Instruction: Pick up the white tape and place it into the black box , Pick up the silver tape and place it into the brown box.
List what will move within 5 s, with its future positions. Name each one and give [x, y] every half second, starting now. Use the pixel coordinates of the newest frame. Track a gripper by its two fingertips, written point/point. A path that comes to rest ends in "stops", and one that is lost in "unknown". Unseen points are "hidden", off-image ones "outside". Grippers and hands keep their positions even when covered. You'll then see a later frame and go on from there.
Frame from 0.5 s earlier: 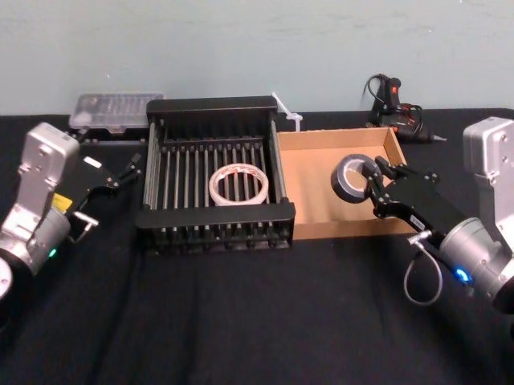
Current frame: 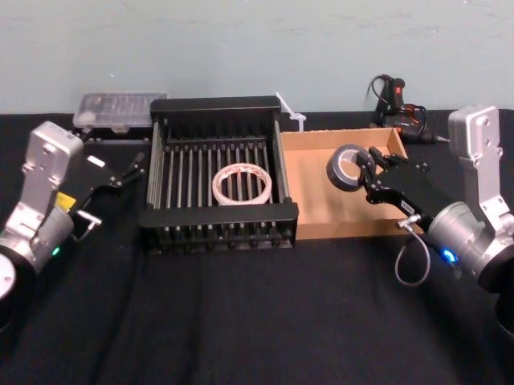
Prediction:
silver tape roll: [349, 168] [349, 164] [348, 161] [348, 164] [349, 170] [348, 175] [344, 183] [341, 190] stops
robot's right gripper: [361, 155]/[369, 152] [360, 149]/[367, 147] [359, 146]/[366, 144] [357, 152]/[364, 150] [358, 160]/[365, 158] [358, 161]/[365, 158] [354, 161]/[368, 156] [344, 164]/[377, 153] [340, 165]/[380, 151] [335, 166]/[376, 150] [338, 166]/[382, 148]

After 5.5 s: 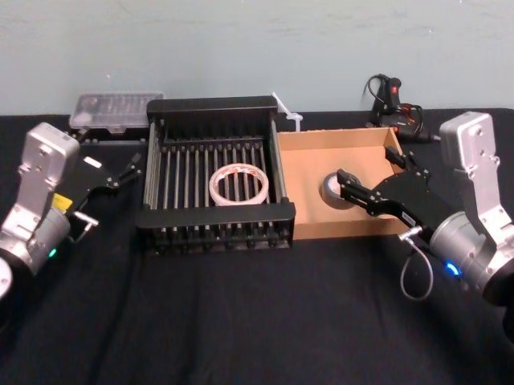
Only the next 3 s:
robot's right gripper: [344, 172]/[390, 153] [352, 177]/[401, 157] [359, 188]/[410, 167] [356, 191]/[405, 171] stops

